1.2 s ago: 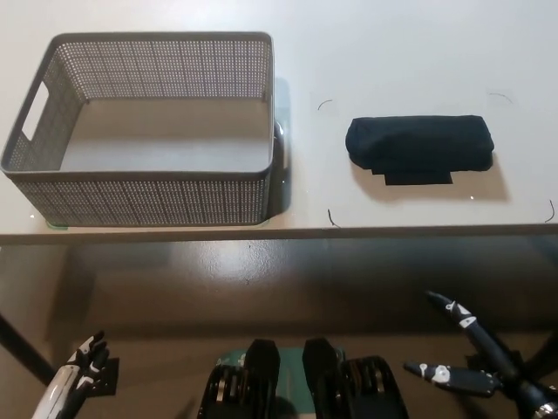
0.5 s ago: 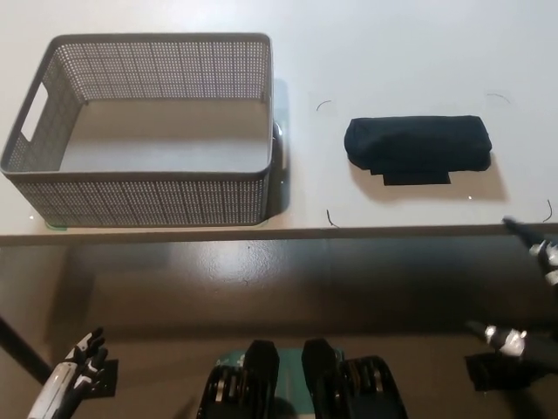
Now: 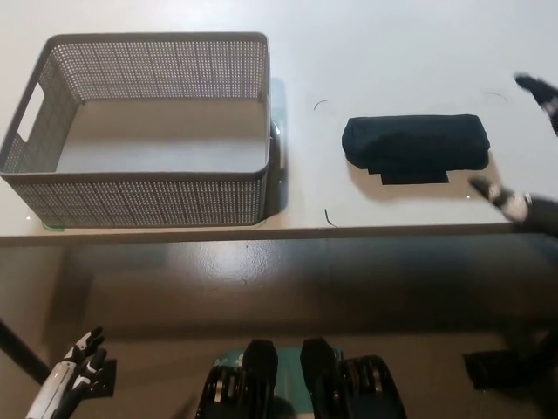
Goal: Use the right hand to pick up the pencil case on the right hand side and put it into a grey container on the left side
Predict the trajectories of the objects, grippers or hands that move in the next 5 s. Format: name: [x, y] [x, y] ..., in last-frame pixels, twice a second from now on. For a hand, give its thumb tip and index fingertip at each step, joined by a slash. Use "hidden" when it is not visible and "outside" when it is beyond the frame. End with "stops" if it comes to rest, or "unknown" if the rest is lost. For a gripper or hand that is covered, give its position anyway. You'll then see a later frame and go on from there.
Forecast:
black pencil case: [419, 144] [419, 144] [419, 144] [419, 144] [419, 144] [416, 144] [417, 145] [430, 142] [444, 121] [420, 37] hidden
left robot hand: [105, 350]/[101, 327] [105, 354]/[101, 332] [106, 355]/[103, 333] [109, 356]/[107, 334] [112, 357]/[111, 334] [115, 355]/[114, 330] [116, 348]/[116, 321] [117, 342]/[118, 314] [117, 337]/[117, 309] [115, 339]/[115, 311] [119, 342]/[120, 315]
right robot hand: [470, 181]/[516, 78] [418, 130]/[445, 41] [412, 128]/[429, 52] [405, 137]/[418, 72] [392, 152]/[402, 94] [368, 175]/[374, 122] [371, 166]/[375, 121] [391, 146]/[388, 111] [405, 114]/[401, 79] [363, 24]/[369, 15] outside

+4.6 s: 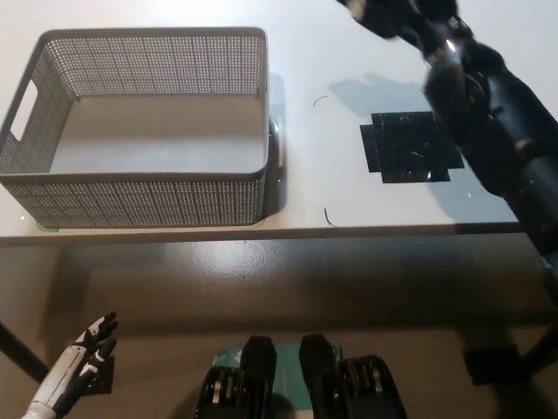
black pencil case: [410, 13] hidden [159, 50] [174, 86] [125, 109] [117, 125] [126, 130] [127, 130] [127, 130] [129, 131] [133, 131]
left robot hand: [115, 340]/[115, 312] [120, 342]/[121, 316] [135, 345]/[138, 318] [147, 340]/[150, 310] [150, 342]/[152, 313] [152, 344]/[154, 315] [153, 346]/[155, 318] [152, 356]/[154, 330] [150, 367]/[150, 343] [139, 374]/[139, 352] [128, 374]/[127, 353]
right robot hand: [347, 0]/[357, 0] outside [117, 48]/[103, 0] [129, 81]/[113, 24] [133, 111]/[136, 34] [139, 108]/[149, 15] [176, 131]/[187, 35] [252, 176]/[271, 82] [344, 243]/[378, 148] [402, 330]/[436, 252] [414, 350]/[447, 296]

